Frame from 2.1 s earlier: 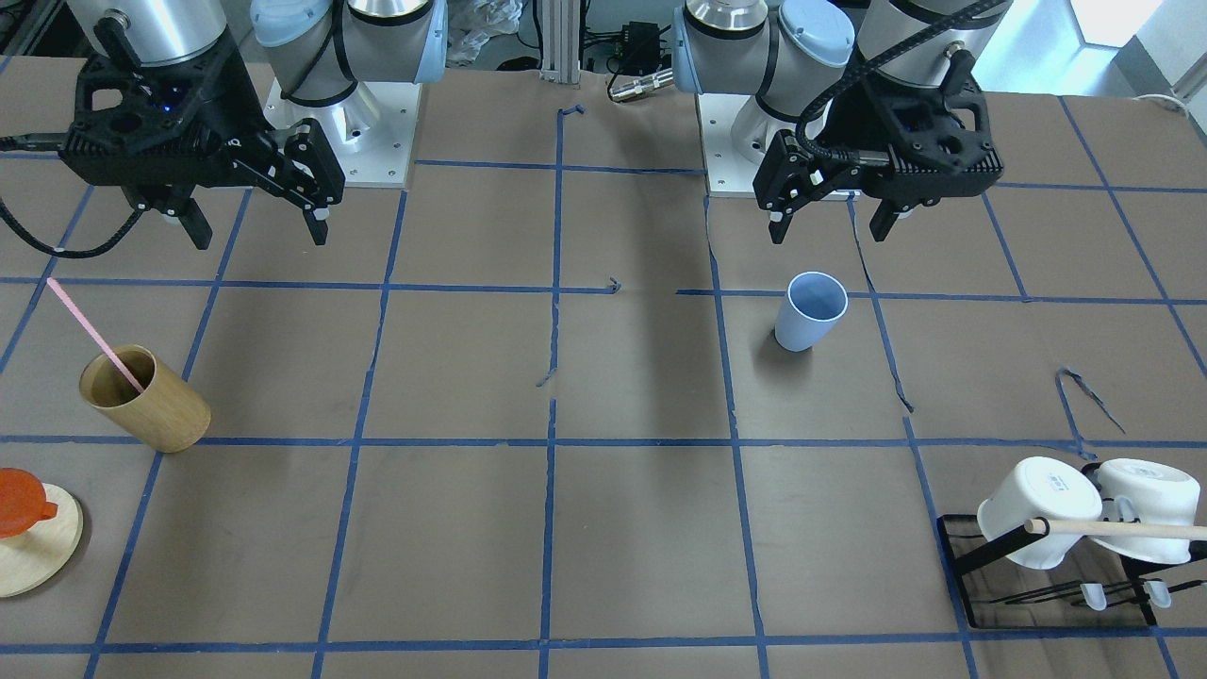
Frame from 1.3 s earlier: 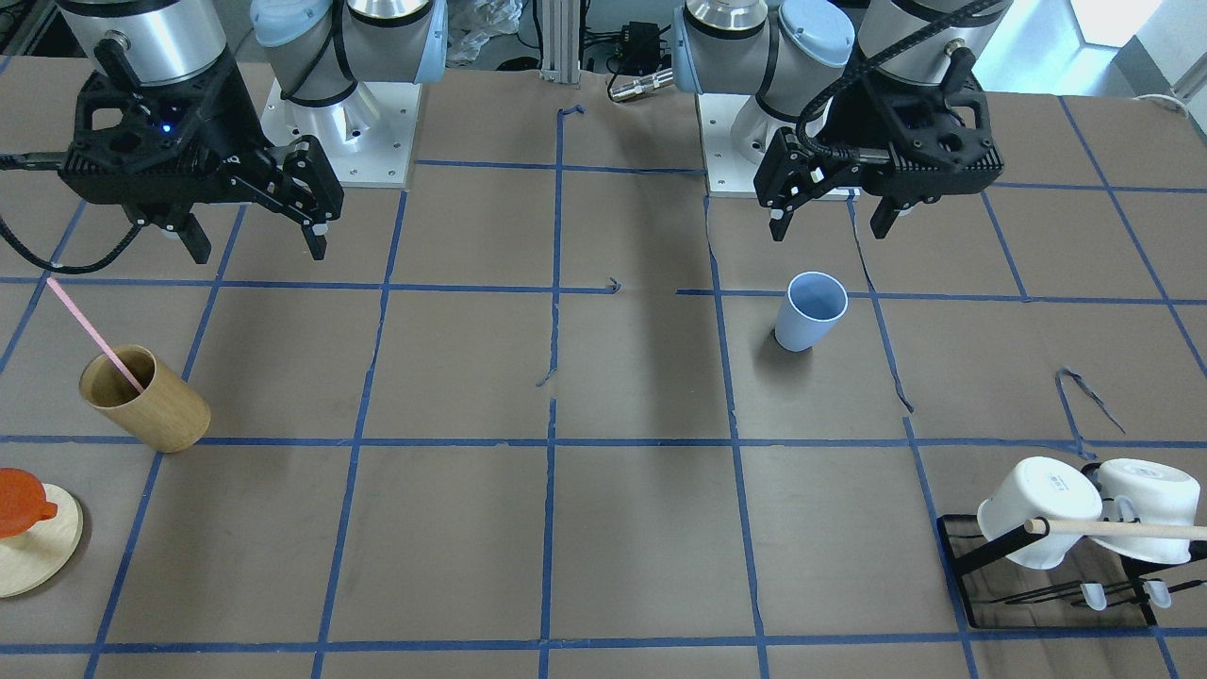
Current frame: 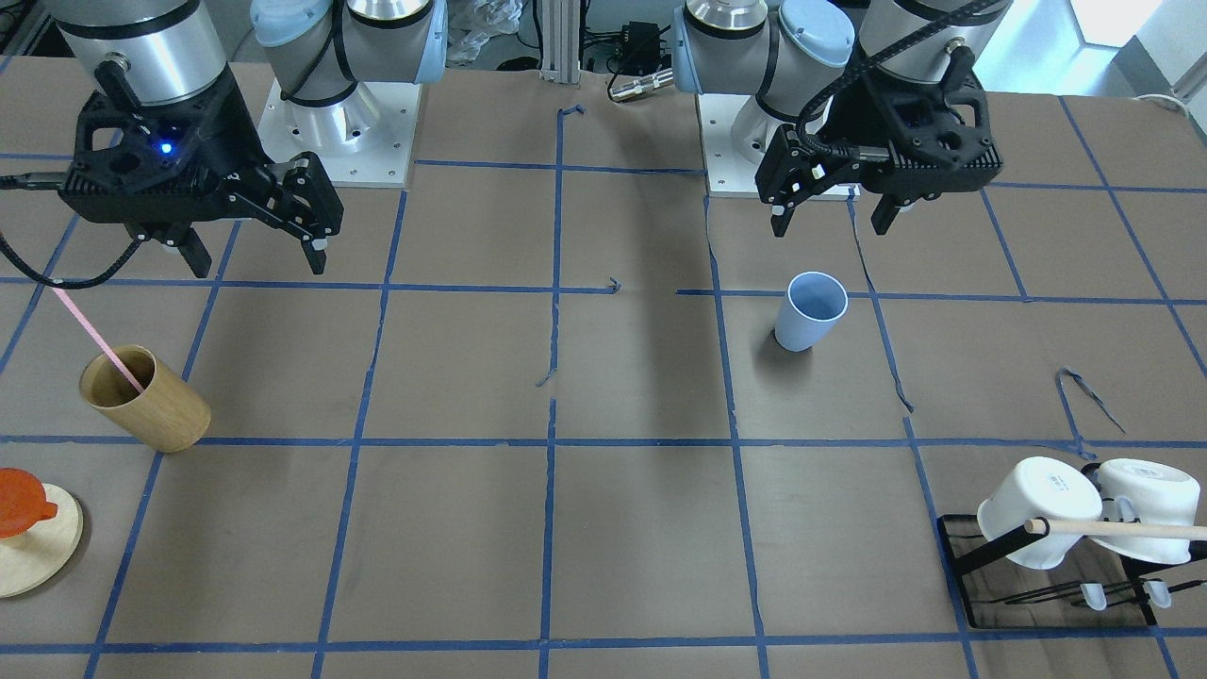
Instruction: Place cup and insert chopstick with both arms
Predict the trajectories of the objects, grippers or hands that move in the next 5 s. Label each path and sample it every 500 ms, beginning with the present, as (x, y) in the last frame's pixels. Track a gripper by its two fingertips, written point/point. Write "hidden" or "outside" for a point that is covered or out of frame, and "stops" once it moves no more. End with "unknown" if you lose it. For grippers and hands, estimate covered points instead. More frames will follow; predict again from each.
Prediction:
light blue cup: (811, 311) (811, 311) (811, 311) (811, 311) (810, 319) (808, 333) (755, 367) (664, 415) (573, 463) (547, 477) (547, 477)
robot's left gripper: (872, 229)/(781, 231) (872, 245)/(784, 246) (839, 286)/(766, 285) (817, 299)/(758, 299) (793, 303)/(774, 302) (786, 325)/(783, 326) (715, 387)/(711, 388) (590, 450)/(586, 451) (537, 461)/(533, 461) (554, 462)/(509, 462) (634, 467)/(546, 461)
robot's right gripper: (317, 268)/(211, 271) (311, 270)/(205, 271) (243, 271)/(138, 272) (190, 263)/(91, 275) (142, 276)/(51, 288) (118, 293)/(29, 306) (108, 296)/(32, 313) (102, 299)/(51, 311) (95, 301)/(61, 309) (82, 304)/(70, 307) (67, 303)/(58, 305)

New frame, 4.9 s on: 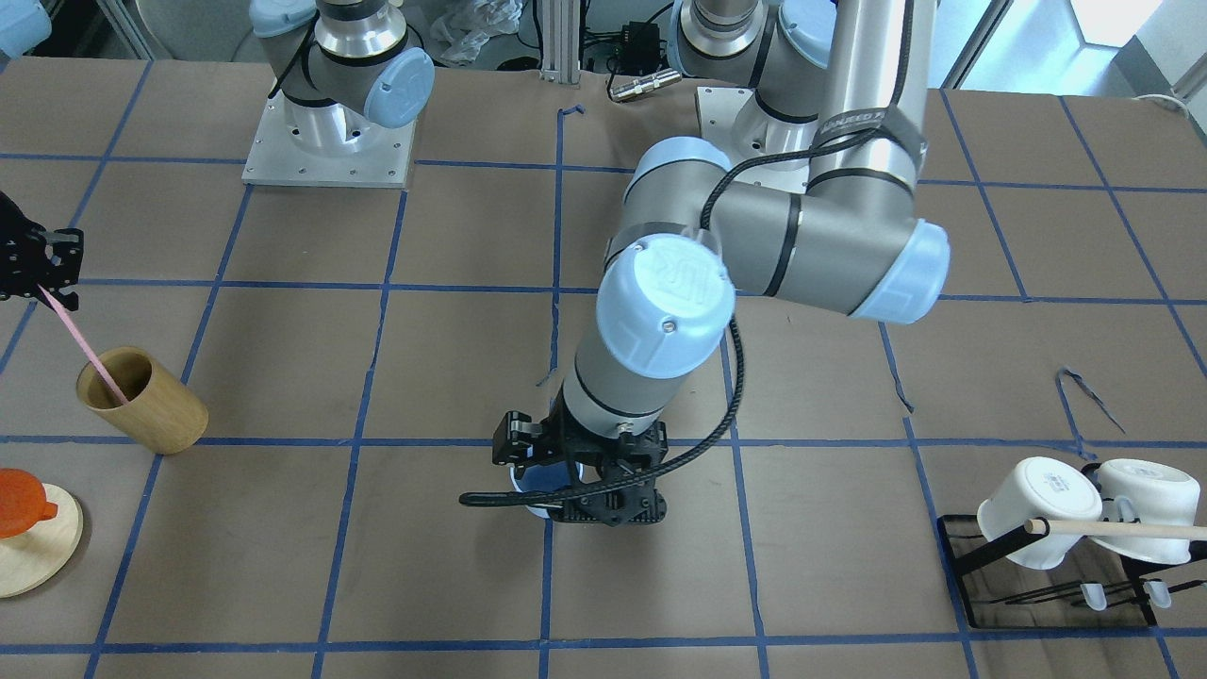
pink chopstick: (98, 364) (79, 351) (60, 338) (208, 333) (355, 329) (453, 339) (485, 368) (516, 388) (537, 399) (541, 416) (541, 424)
robot's left gripper: (604, 472)/(521, 469) (718, 389)/(624, 381) (768, 295)/(680, 287) (817, 257)/(731, 252) (826, 227)/(739, 223) stops
robot's right gripper: (71, 304)/(62, 306) (43, 293)/(33, 295) (23, 249)/(13, 251) (155, 213)/(144, 214) (371, 215)/(361, 215) (454, 277)/(445, 277) (493, 307)/(484, 307) (527, 321)/(518, 321) (535, 333)/(527, 333) (539, 353)/(531, 353) (544, 360)/(527, 360)

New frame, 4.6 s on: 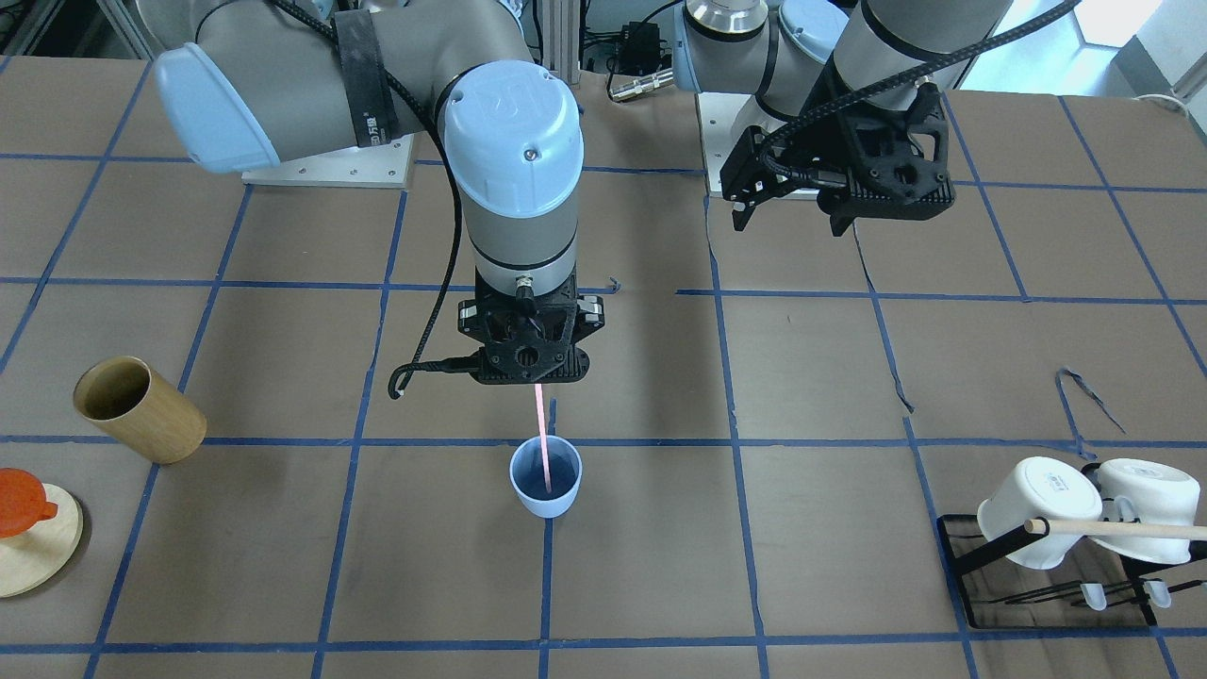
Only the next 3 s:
robot's right gripper: (539, 354)/(531, 354) (550, 361)/(523, 362) (568, 373)/(509, 376) (466, 395)/(385, 407) (324, 298)/(219, 315) (309, 267)/(202, 282) (302, 261)/(192, 277)

